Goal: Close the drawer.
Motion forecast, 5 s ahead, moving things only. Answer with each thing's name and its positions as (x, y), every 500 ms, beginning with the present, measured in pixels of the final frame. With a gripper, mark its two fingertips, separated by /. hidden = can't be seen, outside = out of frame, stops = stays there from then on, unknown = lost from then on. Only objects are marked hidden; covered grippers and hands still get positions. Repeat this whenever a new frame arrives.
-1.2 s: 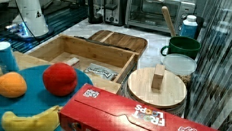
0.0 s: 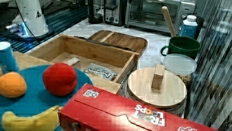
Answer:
wooden drawer with black handle: (86, 63) (86, 63) (85, 63) (85, 64) (84, 64) (81, 66) (70, 75) (59, 84) (51, 90) (48, 92) (45, 95)
black robot gripper: outside outside (111, 24)/(113, 24) (110, 32)/(112, 32) (108, 40)/(110, 40) (105, 48)/(107, 48) (96, 54)/(98, 55) (86, 61)/(89, 62) (80, 66)/(83, 67) (79, 68)/(82, 69) (78, 71)/(80, 71)

